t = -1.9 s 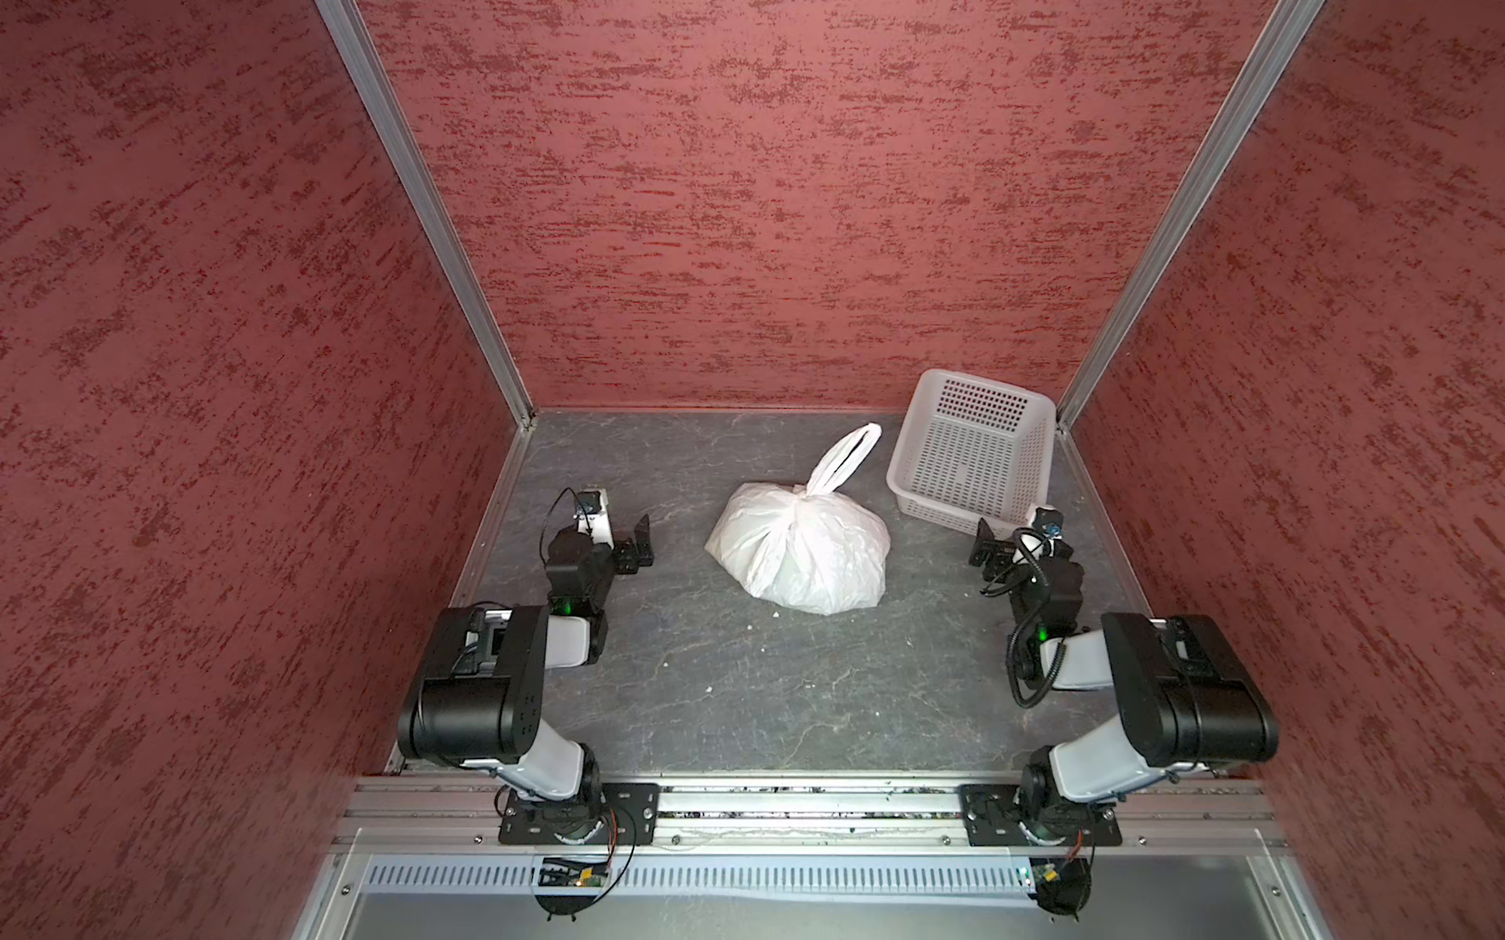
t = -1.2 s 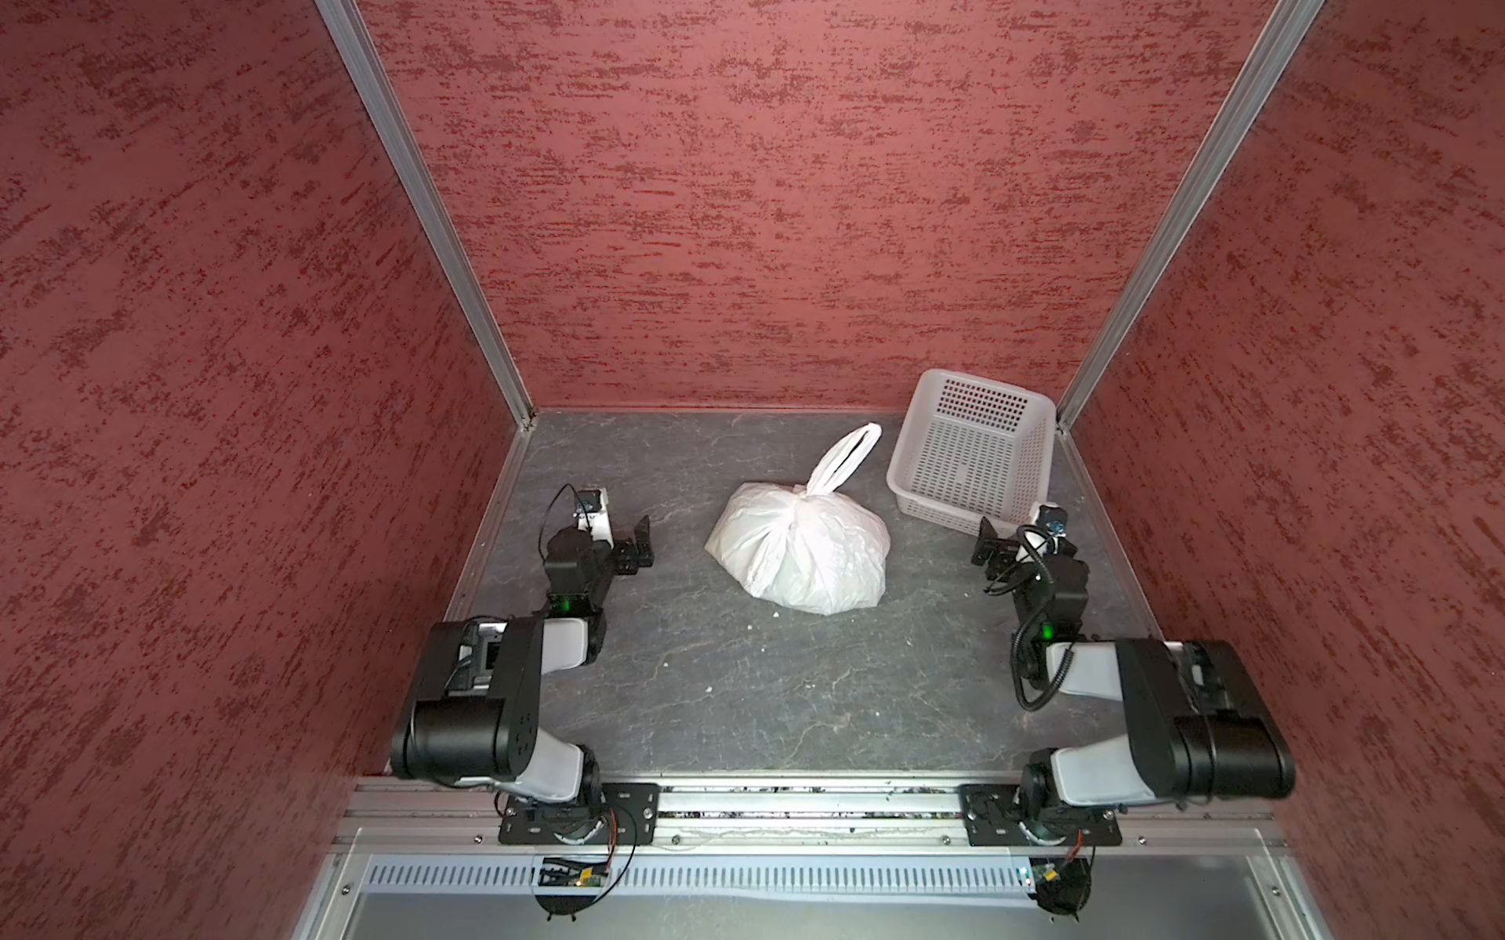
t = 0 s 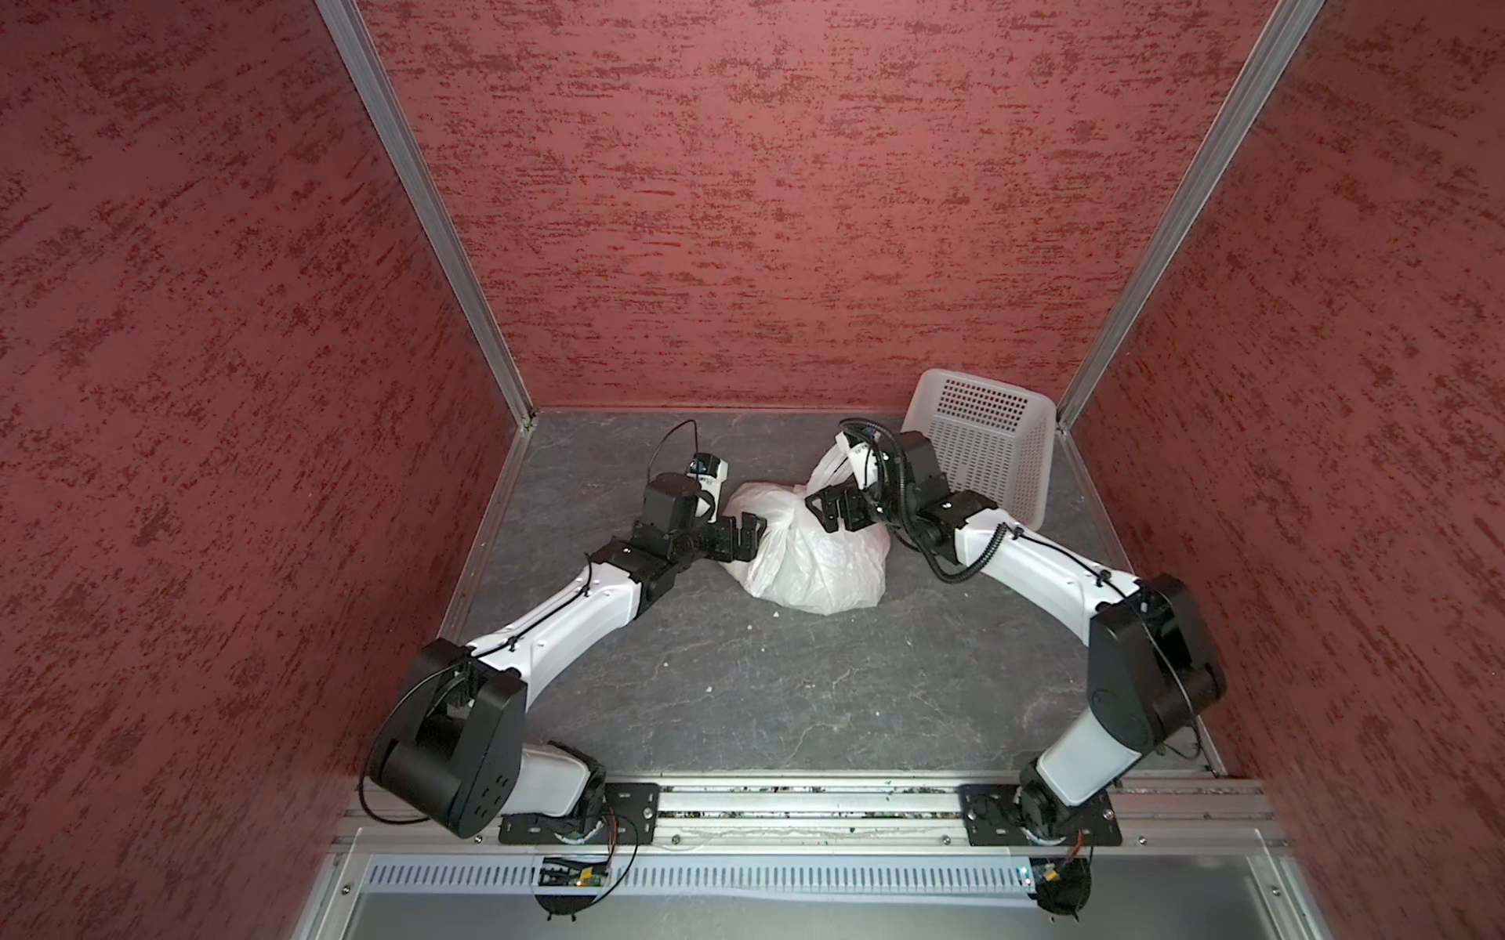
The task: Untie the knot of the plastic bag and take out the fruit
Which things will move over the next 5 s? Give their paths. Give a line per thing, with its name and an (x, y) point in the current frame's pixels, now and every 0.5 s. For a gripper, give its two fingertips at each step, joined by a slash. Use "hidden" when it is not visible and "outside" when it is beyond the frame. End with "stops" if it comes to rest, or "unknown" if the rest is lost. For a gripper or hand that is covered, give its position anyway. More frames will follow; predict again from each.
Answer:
white plastic bag: (807, 543) (802, 543) (789, 554) (788, 583) stops
robot's left gripper: (715, 515)/(765, 524) (717, 509)/(766, 514) (712, 520)/(762, 525) (720, 546)/(771, 554) (738, 568)/(767, 571) (757, 566)/(757, 566) (726, 571)/(726, 571) (693, 585)/(694, 585) (722, 579)/(723, 579) (720, 577)/(720, 577) (708, 575)/(709, 575)
robot's right gripper: (807, 502)/(851, 485) (799, 533)/(831, 517) (791, 550)/(794, 547) (796, 575)/(798, 572) (800, 584)/(802, 582) (798, 579)/(805, 570) (814, 565)/(815, 564) (863, 557)/(864, 557) (854, 546)/(889, 526) (802, 540)/(832, 509) (814, 539)/(824, 525)

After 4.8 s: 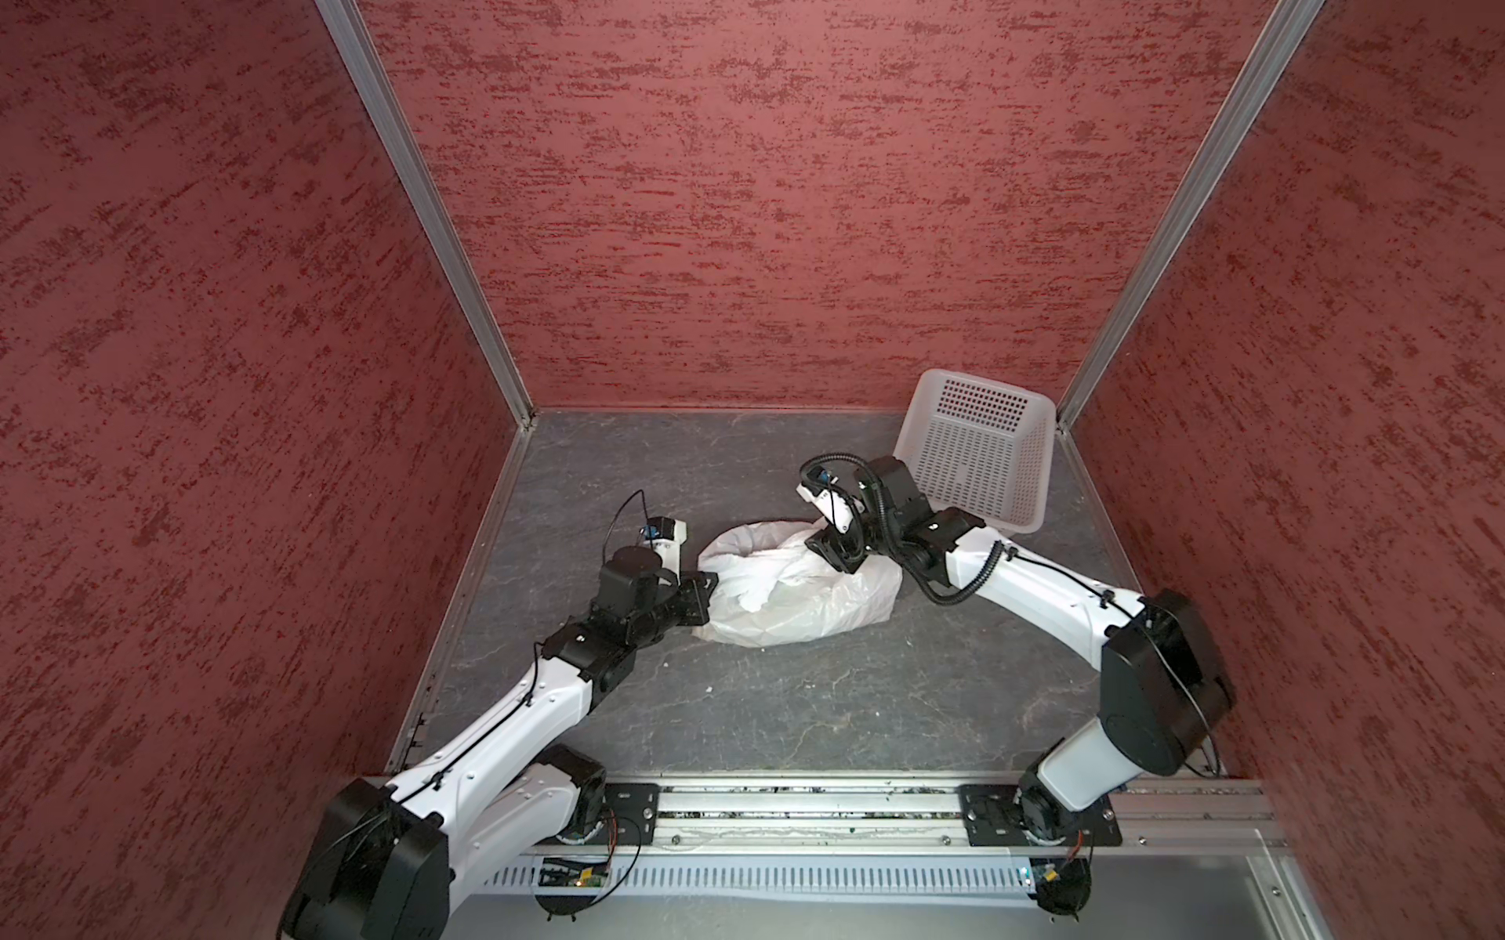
white plastic bag: (797, 585) (790, 588) (788, 590) (795, 591) (798, 595) (800, 601) (802, 604) (801, 606) (797, 617) (791, 636) (781, 642)
robot's left gripper: (716, 578)/(716, 578) (699, 575)/(700, 574) (678, 576)/(678, 576) (662, 588)/(710, 578) (724, 532)/(780, 539) (761, 516)/(816, 534) (749, 523)/(785, 535) (750, 552)/(751, 553) (738, 594)/(738, 595) (724, 596)/(724, 596) (725, 598)/(725, 599)
robot's right gripper: (809, 542)/(828, 519) (821, 535)/(822, 533) (882, 532)/(883, 531) (903, 541)/(904, 540) (888, 559)/(889, 558) (894, 565)/(895, 565) (906, 564)/(907, 564) (880, 580)/(907, 567) (841, 507)/(885, 476) (804, 608)/(834, 566) (800, 621)/(838, 579)

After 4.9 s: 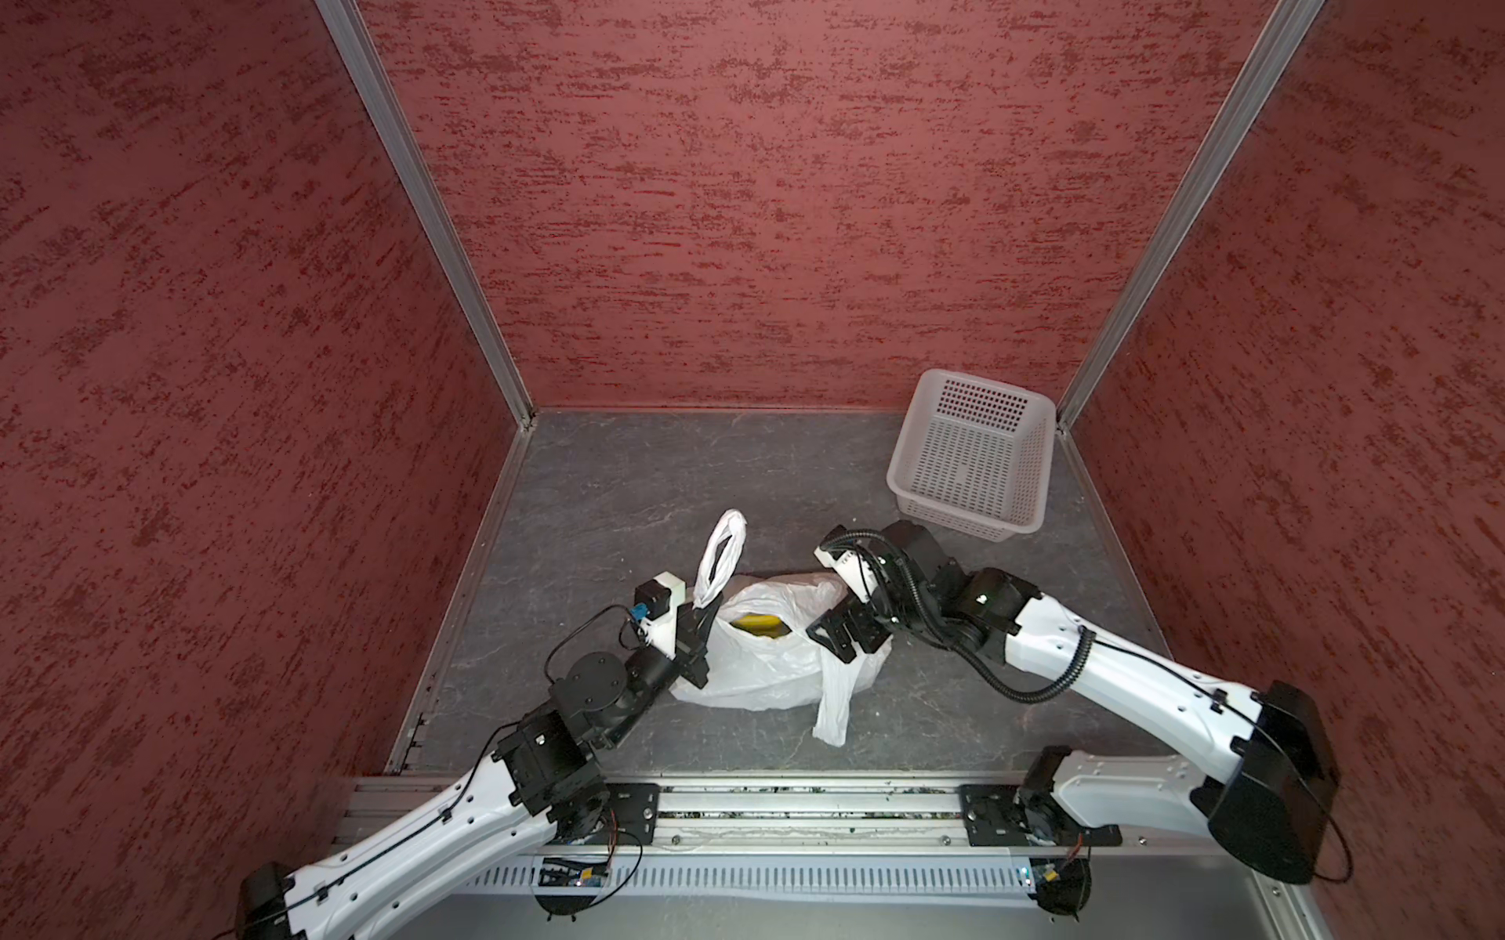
white plastic bag: (781, 642) (783, 644) (790, 626) (798, 603) (807, 580) (805, 580) stops
yellow banana: (760, 623) hidden hidden hidden (799, 578) (799, 580) (799, 580) hidden (797, 576) (795, 576) hidden
robot's left gripper: (722, 595)/(723, 596) (727, 601)/(727, 602) (721, 599)/(732, 607) (710, 576)/(712, 577) (699, 574)/(755, 607) (649, 513)/(710, 531) (748, 525)/(788, 551) (744, 544)/(790, 561) (727, 525)/(727, 525) stops
robot's right gripper: (809, 634)/(847, 594) (764, 629)/(795, 578) (787, 573)/(792, 567) (820, 502)/(821, 501) (831, 480)/(833, 479) (830, 483)/(831, 482) (829, 482)/(830, 481) (825, 481)/(826, 480) (832, 496)/(833, 495) (799, 501)/(846, 466) (773, 566)/(812, 544)

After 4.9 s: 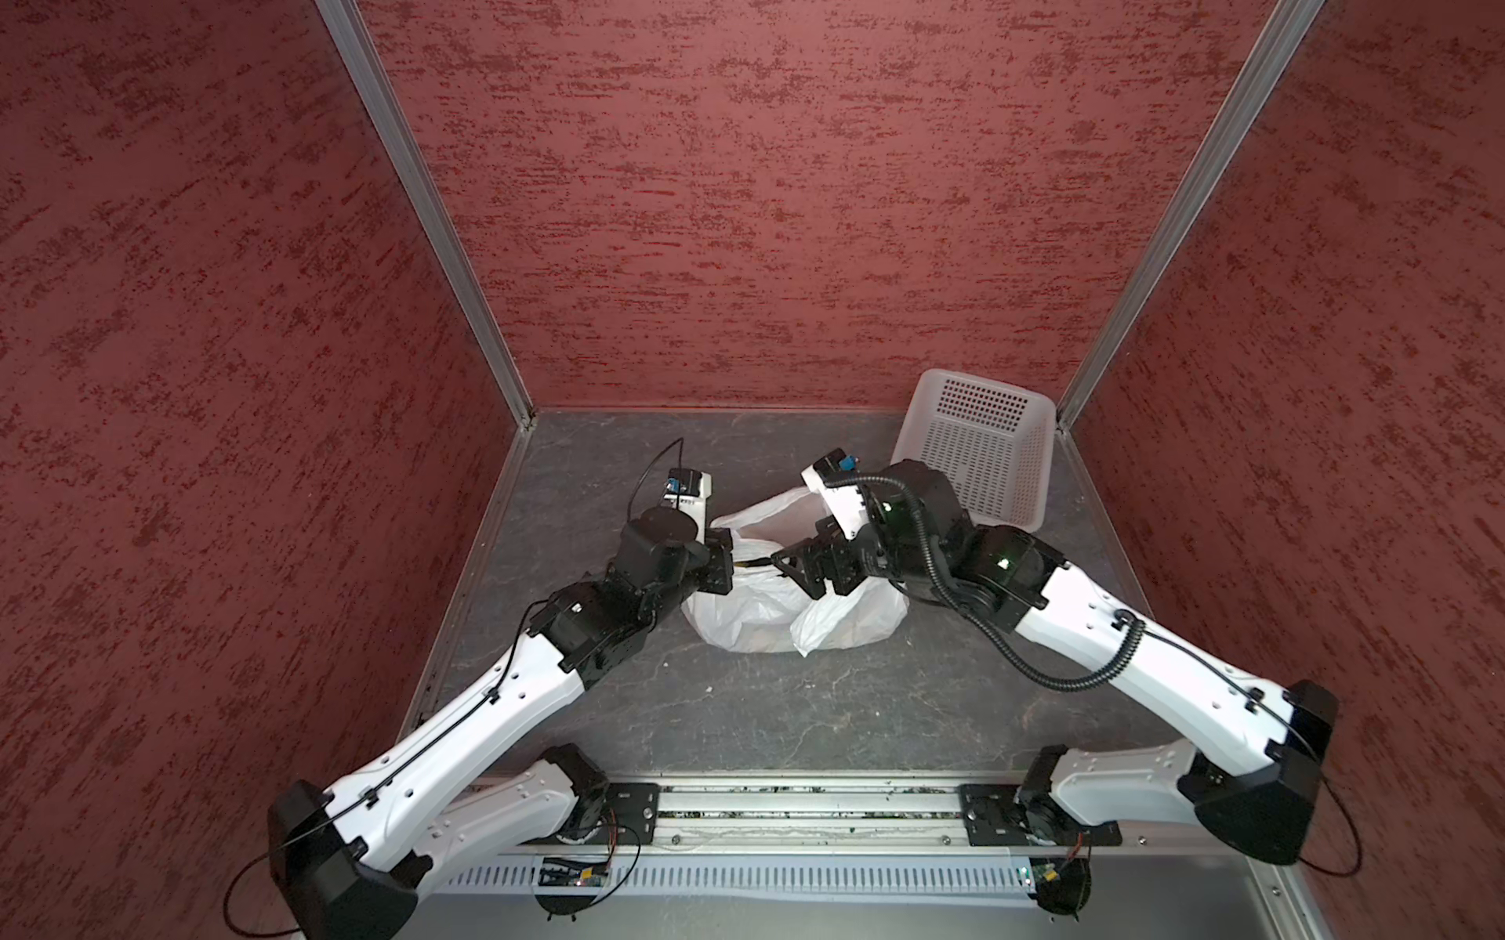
white plastic bag: (795, 578) (790, 585) (789, 591) (793, 588) (795, 583) (790, 581) (794, 583) (793, 607) stops
robot's left gripper: (728, 533)/(729, 533) (727, 540)/(727, 540) (712, 526)/(715, 527) (723, 536)/(763, 542) (723, 528)/(732, 528) (718, 520)/(720, 520) (738, 529)/(741, 529) (711, 534)/(756, 534) (734, 540)/(778, 545) (687, 544)/(696, 545) (753, 551)/(753, 551)
robot's right gripper: (776, 556)/(818, 526) (782, 535)/(817, 527) (839, 571)/(885, 560) (838, 567)/(887, 556) (833, 577)/(880, 566) (833, 587)/(883, 575) (781, 554)/(828, 542) (790, 630)/(834, 614) (786, 629)/(830, 613) (794, 636)/(838, 620) (773, 576)/(822, 565)

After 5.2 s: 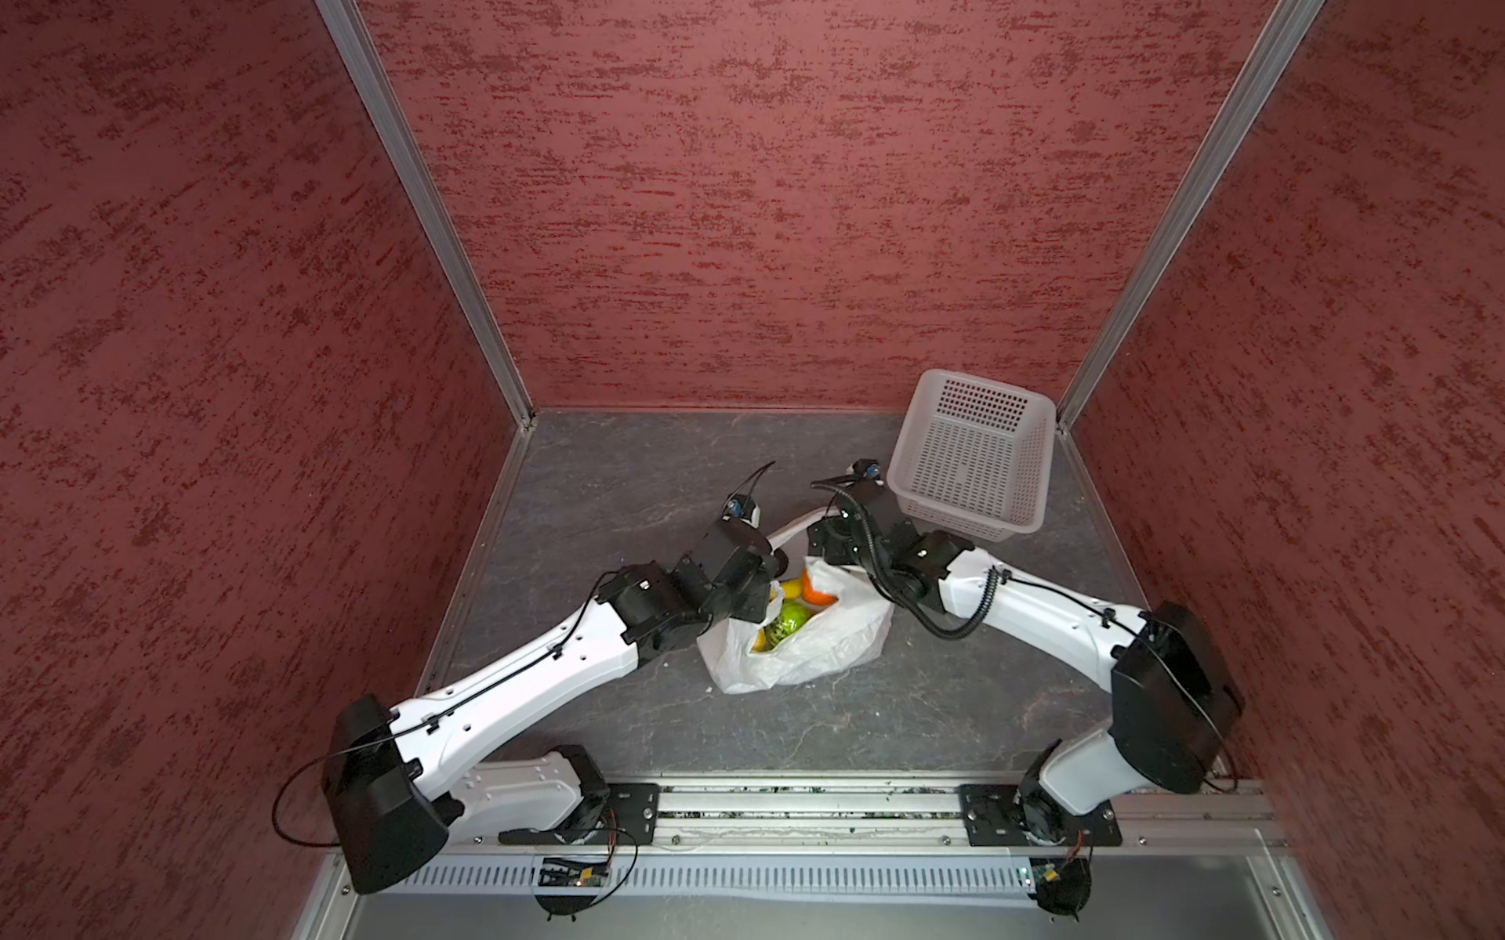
white plastic bag: (797, 611) (815, 586) (810, 582) (811, 608) (820, 644) (828, 665) (861, 640) (875, 636) (875, 631) (869, 650) (857, 653)
bumpy green fruit: (793, 618) (805, 603) (805, 600) (806, 618) (813, 653) (825, 677) (861, 655) (858, 662) (850, 658) (845, 667) (827, 662)
orange fruit: (818, 590) (823, 571) (823, 567) hidden hidden hidden (880, 599) (885, 607) (875, 609) stops
yellow banana: (781, 599) (792, 584) (791, 590) (784, 600) (785, 630) (790, 660) (827, 629) (840, 623) (840, 621) (841, 624) (820, 625)
red fruit: hidden (854, 564) hidden hidden hidden hidden (910, 604) hidden hidden (922, 623) (916, 623)
dark avocado: (774, 566) hidden (774, 566) (782, 573) hidden hidden (828, 604) hidden (830, 602) hidden hidden
smooth green fruit: (769, 634) hidden hidden (776, 618) hidden hidden (818, 642) hidden hidden (828, 639) hidden
robot's left gripper: (752, 574)/(753, 575) (754, 556)/(754, 556) (748, 567)/(749, 567) (730, 562)/(731, 562) (735, 592)/(736, 592) (756, 621)/(757, 621) (763, 621)/(763, 622) (787, 621)/(788, 621) (785, 618)/(786, 618) (781, 626)/(782, 626) (759, 636)/(759, 636)
robot's right gripper: (812, 525)/(866, 526) (840, 517)/(894, 516) (791, 577)/(840, 564) (804, 629)/(853, 613) (821, 711)/(874, 689) (793, 653)/(848, 638) (869, 572)/(927, 565) (859, 592)/(915, 582) (840, 653)/(893, 645) (839, 711)/(894, 700) (813, 700)/(868, 692)

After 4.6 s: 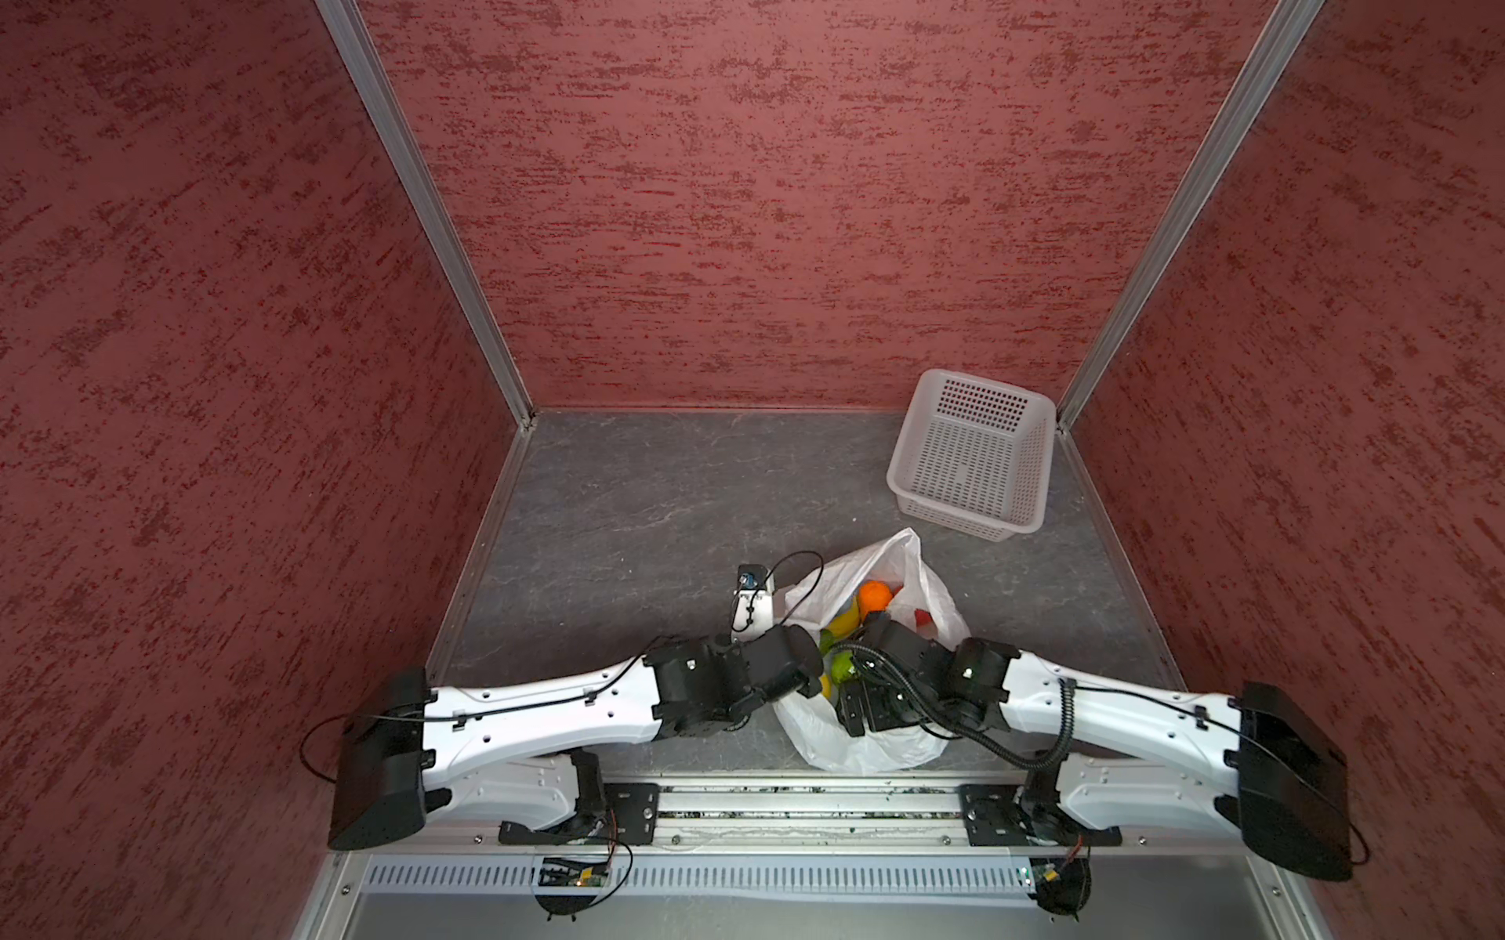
white plastic bag: (868, 656) (854, 652) (843, 631) (841, 615) stops
bumpy green fruit: (844, 670) (822, 660) (805, 626) (802, 605) (808, 607) (814, 611) (821, 616) (822, 619) (819, 618) (822, 588) (912, 501)
orange fruit: (875, 597) (871, 600) (863, 580) hidden hidden hidden hidden (847, 573) (851, 572) hidden (856, 573)
yellow banana: (842, 625) (815, 625) (799, 617) (800, 601) (805, 594) stops
red fruit: (922, 623) (915, 623) hidden hidden hidden hidden hidden hidden hidden hidden (896, 585)
dark avocado: hidden (823, 599) hidden hidden hidden hidden (811, 569) (811, 569) (811, 569) hidden (811, 569)
smooth green fruit: (828, 639) hidden hidden hidden hidden hidden (797, 597) (797, 597) (797, 597) hidden (797, 597)
robot's left gripper: (779, 633)/(780, 633) (753, 632)/(754, 632) (754, 623)/(754, 623) (763, 616)/(764, 616) (756, 608)/(756, 608) stops
robot's right gripper: (837, 715)/(893, 703) (805, 698)/(860, 691) (788, 660)/(842, 656) (795, 641)/(848, 637) (790, 623)/(843, 629) (800, 602)/(851, 616) (811, 606)/(845, 615) (808, 610)/(842, 615) (801, 610)/(835, 609) (812, 584)/(847, 580) (898, 487)/(933, 494)

